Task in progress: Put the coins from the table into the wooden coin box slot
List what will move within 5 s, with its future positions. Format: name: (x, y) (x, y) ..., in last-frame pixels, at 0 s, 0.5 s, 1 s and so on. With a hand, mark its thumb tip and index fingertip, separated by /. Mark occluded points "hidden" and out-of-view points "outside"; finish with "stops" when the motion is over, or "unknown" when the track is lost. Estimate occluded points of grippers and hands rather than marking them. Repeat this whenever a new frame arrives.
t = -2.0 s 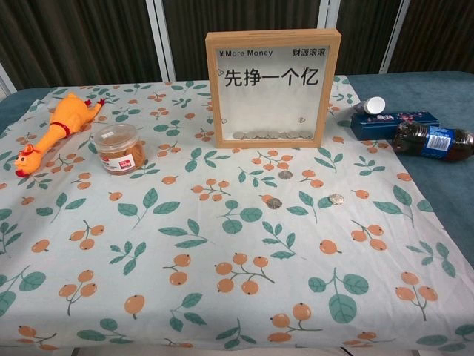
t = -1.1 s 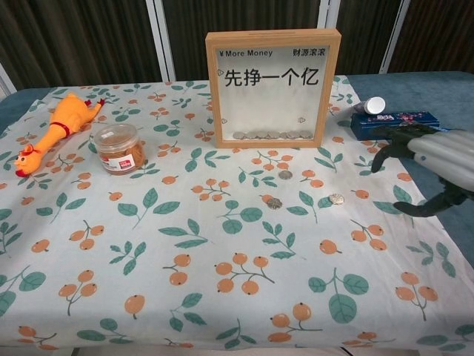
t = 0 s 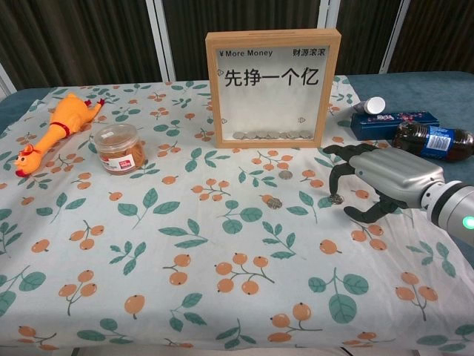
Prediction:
silver coin: (336, 199) (336, 198) (337, 198) (336, 198) (336, 196) (334, 182) (317, 63) hidden (276, 11) (283, 25) (286, 28)
five-fingered robot hand: (345, 209)/(333, 194) (344, 209)/(333, 197) (338, 206)/(332, 198) (334, 202)/(332, 197) (331, 198)/(332, 194) (329, 184)/(330, 179) (309, 65)/(312, 59) outside (276, 16)/(275, 9) (282, 28)/(283, 22) (284, 31)/(284, 24)

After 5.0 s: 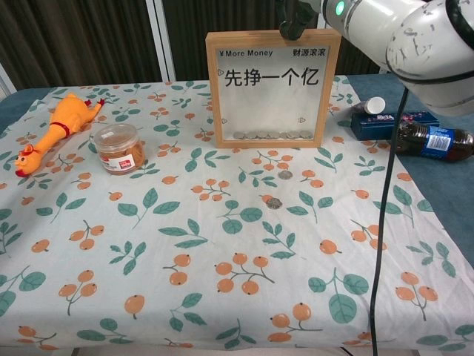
silver coin: (286, 28) (282, 104) (280, 134) stops
five-fingered robot hand: (284, 31)/(284, 24) (283, 29)/(278, 20) (256, 49)/(248, 5) (273, 129)/(261, 111) (281, 203)/(273, 190) (287, 205)/(280, 194) (281, 209)/(275, 198) (280, 211)/(273, 200) (276, 208)/(270, 203) (272, 207)/(271, 202) (270, 201)/(272, 196)

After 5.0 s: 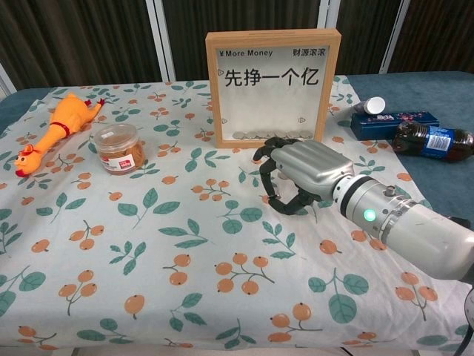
silver coin: (274, 198) (255, 120) hidden hidden (289, 11) (296, 27) (295, 30) (290, 28) (284, 27) (280, 35) (269, 134)
five-fingered robot hand: (270, 201)/(272, 196) (251, 122)/(254, 116) outside outside (290, 16)/(289, 8) (296, 31)/(295, 23) (295, 33)/(295, 24) (290, 32)/(289, 24) (284, 30)/(284, 23) (281, 31)/(279, 23) (280, 25)/(273, 16)

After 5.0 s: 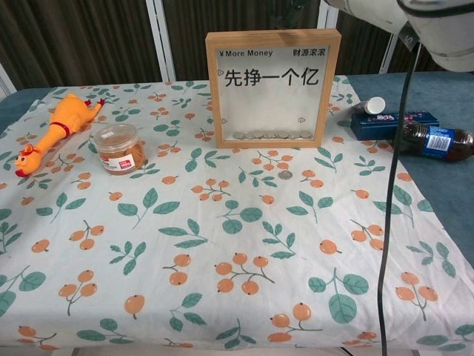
five-fingered robot hand: (280, 25)/(273, 16) (296, 43)/(284, 22) (340, 143)/(326, 122) (321, 183)/(309, 166) (299, 181)/(290, 166) (294, 184)/(285, 171) (292, 183)/(285, 172) (290, 182)/(285, 174) (288, 181)/(284, 175) (285, 180)/(284, 175) (284, 178)/(284, 174)

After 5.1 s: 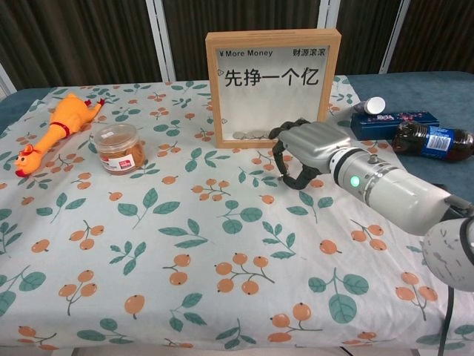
silver coin: (284, 177) (281, 168) (252, 137) (250, 9) hidden (288, 11) (286, 25) (286, 27) (286, 28) (284, 27) (276, 129)
five-fingered robot hand: (284, 178)/(284, 174) (281, 170)/(283, 165) (253, 139)/(256, 133) (255, 12)/(256, 4) outside (292, 13)/(290, 8) (290, 27)/(289, 20) (290, 30)/(289, 22) (290, 30)/(289, 23) (288, 32)/(287, 24) (281, 20)/(277, 12)

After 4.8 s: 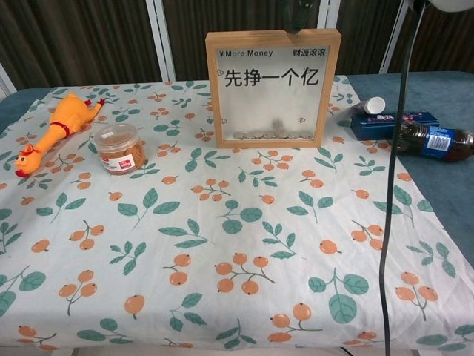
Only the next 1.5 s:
silver coin: (278, 125) (273, 134) stops
five-fingered robot hand: (288, 30)/(286, 21) (270, 4)/(263, 0) outside outside

